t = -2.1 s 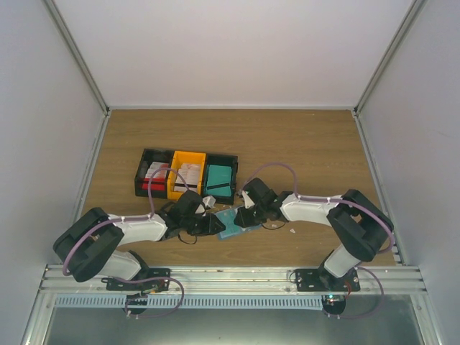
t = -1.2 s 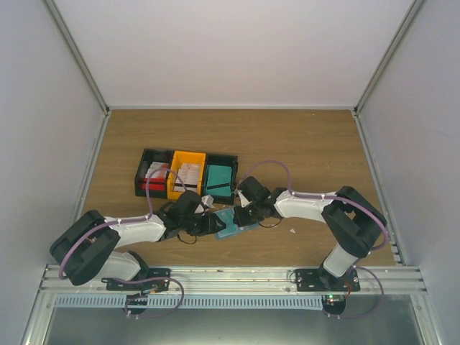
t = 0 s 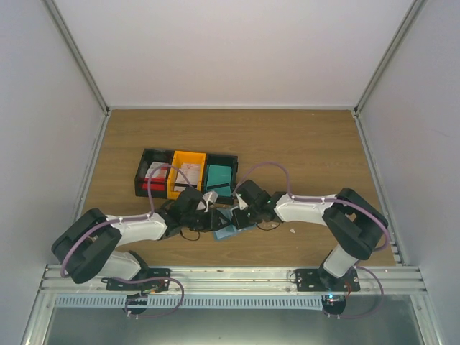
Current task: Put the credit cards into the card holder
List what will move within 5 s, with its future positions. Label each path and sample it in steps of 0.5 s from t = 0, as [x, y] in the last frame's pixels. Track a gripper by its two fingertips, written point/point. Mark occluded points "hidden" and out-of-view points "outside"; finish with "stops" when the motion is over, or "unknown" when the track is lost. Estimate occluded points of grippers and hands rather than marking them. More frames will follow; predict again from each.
black and orange three-bin tray: [187, 176] [187, 176] [187, 176] [187, 176] [187, 176] [187, 176] [204, 176] [222, 177] [239, 177] stops
teal credit card: [229, 220] [240, 218] [244, 218] stops
white card with black stripe: [187, 183] [187, 183] [187, 183] [187, 183] [187, 183] [187, 183] [203, 183] [220, 183] [236, 183] stops
white patterned card: [189, 175] [189, 175] [189, 175] [189, 175] [189, 175] [189, 175] [205, 175] [222, 176] [237, 177] hidden hidden
robot's left gripper: [224, 223]/[230, 223] [230, 220]/[239, 219] [239, 222]/[249, 222] [232, 200]/[244, 203] [178, 188]/[199, 182] [157, 199]/[174, 186] [164, 179]/[178, 170] [195, 169]/[205, 166] [220, 167]/[229, 166] [214, 187]/[221, 186] [216, 190]/[222, 189]
robot's right gripper: [232, 223]/[234, 223] [242, 213]/[248, 212] [255, 206]/[262, 207] [248, 203]/[256, 202] [214, 180]/[224, 173] [186, 171]/[194, 162] [189, 176]/[197, 167] [212, 173]/[220, 168] [235, 177]/[243, 172] [234, 182]/[239, 177] [232, 185]/[237, 180]

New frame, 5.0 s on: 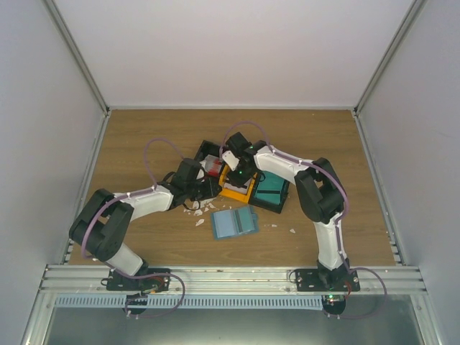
white card with black stripe: [236, 183] [236, 183] [238, 184] [238, 184] [238, 184] [237, 180] [237, 169] [229, 183] [229, 186] [222, 211] [227, 224]
robot's left gripper: [215, 190]/[222, 189] [216, 191]/[222, 190] [217, 191]/[222, 189] [216, 191]/[221, 189] [216, 190]/[220, 189] [216, 190]/[221, 189] [216, 178]/[226, 176] [221, 184]/[228, 180] [225, 185]/[225, 185] [218, 207]/[218, 206] [224, 224]/[224, 223]
robot's right gripper: [232, 185]/[238, 180] [232, 184]/[235, 181] [227, 194]/[232, 189] [227, 195]/[233, 190] [227, 191]/[230, 188] [230, 182]/[231, 181] [237, 165]/[238, 164] [228, 179]/[229, 179] [230, 182]/[231, 183] [243, 196]/[251, 197] [248, 220]/[260, 217]

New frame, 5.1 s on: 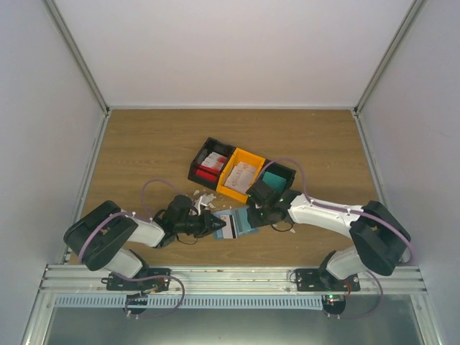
blue card holder: [235, 223] [233, 224] [229, 224] [227, 225] [227, 226] [227, 227] [227, 230] [225, 232] [217, 235] [210, 233] [204, 231]
white card with black stripe: [229, 226] [229, 222] [226, 223] [224, 225] [225, 225] [227, 225] [230, 227] [230, 228] [225, 230] [219, 228] [213, 224]
robot's left gripper: [225, 224]/[225, 224] [224, 220]/[225, 220] [222, 221]/[223, 220] [217, 224]/[218, 223] [219, 223]/[220, 223] [223, 224]/[224, 224] [226, 224]/[227, 224] [227, 227]/[228, 227] [218, 231]/[226, 226] [200, 223]/[216, 216] [184, 221]/[206, 213]
robot's right gripper: [248, 220]/[260, 218] [248, 222]/[256, 221] [244, 224]/[252, 223] [243, 224]/[250, 223] [242, 224]/[250, 223] [242, 224]/[248, 223] [242, 224]/[248, 223] [239, 232]/[245, 231] [238, 233]/[244, 233] [242, 232]/[249, 231] [235, 200]/[247, 199]

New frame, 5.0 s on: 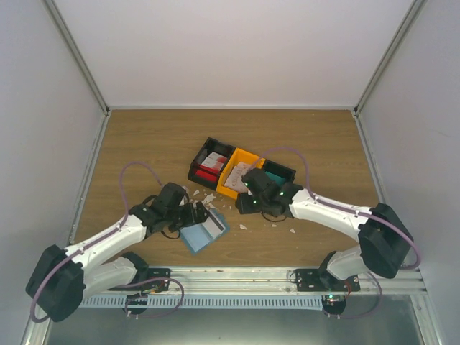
black and orange three-bin tray: [241, 177] [241, 177] [241, 177] [241, 178] [240, 180] [239, 182] [239, 183] [239, 183] [240, 182] [246, 179] [252, 176]
robot's left gripper: [186, 221]/[208, 213] [172, 229]/[195, 218] [177, 233]/[200, 223] [186, 220]/[209, 213] [195, 201]/[210, 197] [206, 196]/[213, 194] [209, 195]/[216, 193] [210, 195]/[217, 193] [211, 195]/[218, 193] [219, 193]/[226, 191] [222, 182]/[231, 179]
robot's right gripper: [236, 204]/[247, 203] [235, 178]/[245, 175] [233, 181]/[242, 176] [231, 184]/[240, 179] [231, 187]/[236, 184] [229, 190]/[233, 188] [225, 196]/[230, 193] [225, 196]/[232, 192] [230, 191]/[231, 191] [238, 173]/[238, 173] [243, 177]/[243, 177]

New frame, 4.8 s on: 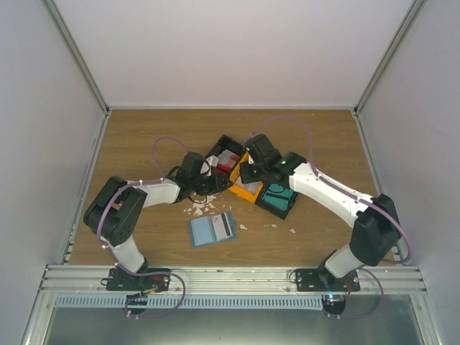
white patterned card: [247, 182] [237, 195] [222, 216] [217, 227] [216, 227] [215, 227] [215, 228] [214, 230] [214, 231] [211, 233] [210, 234]
robot's left gripper: [226, 186]/[232, 184] [212, 183]/[223, 180] [195, 212]/[206, 208] [192, 229]/[199, 226] [191, 234]/[197, 231] [193, 234]/[198, 232] [194, 233]/[198, 232] [197, 233]/[203, 231] [197, 237]/[203, 235] stops
robot's right gripper: [244, 172]/[245, 171] [239, 188]/[239, 189] [225, 210]/[225, 211] [218, 221]/[218, 221] [215, 218]/[215, 218] [214, 218]/[215, 218] [214, 223]/[214, 224] [213, 223]/[218, 224] [218, 225]/[224, 225] [214, 232]/[216, 232] [215, 232]/[221, 230]

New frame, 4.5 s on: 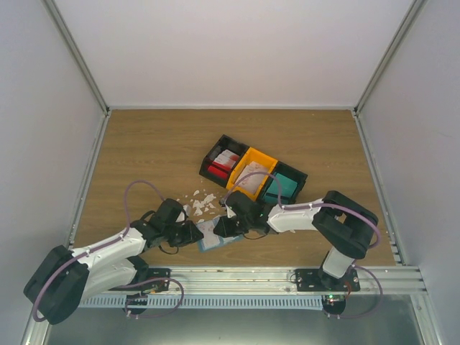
robot's left gripper: [199, 238]/[203, 236] [196, 238]/[204, 236] [197, 235]/[203, 233] [196, 233]/[203, 231] [194, 235]/[203, 232] [197, 235]/[203, 232] [205, 233]/[214, 230] [219, 226]/[229, 223] [216, 212]/[230, 211] [208, 199]/[223, 199] [216, 196]/[226, 194]
robot's right gripper: [214, 232]/[216, 232] [215, 232]/[221, 230] [213, 234]/[216, 233] [215, 234]/[216, 233] [214, 234]/[215, 233] [212, 233]/[213, 233] [225, 218]/[233, 216] [246, 196]/[257, 195] [247, 181]/[259, 178] [242, 175]/[251, 169] [242, 174]/[250, 167]

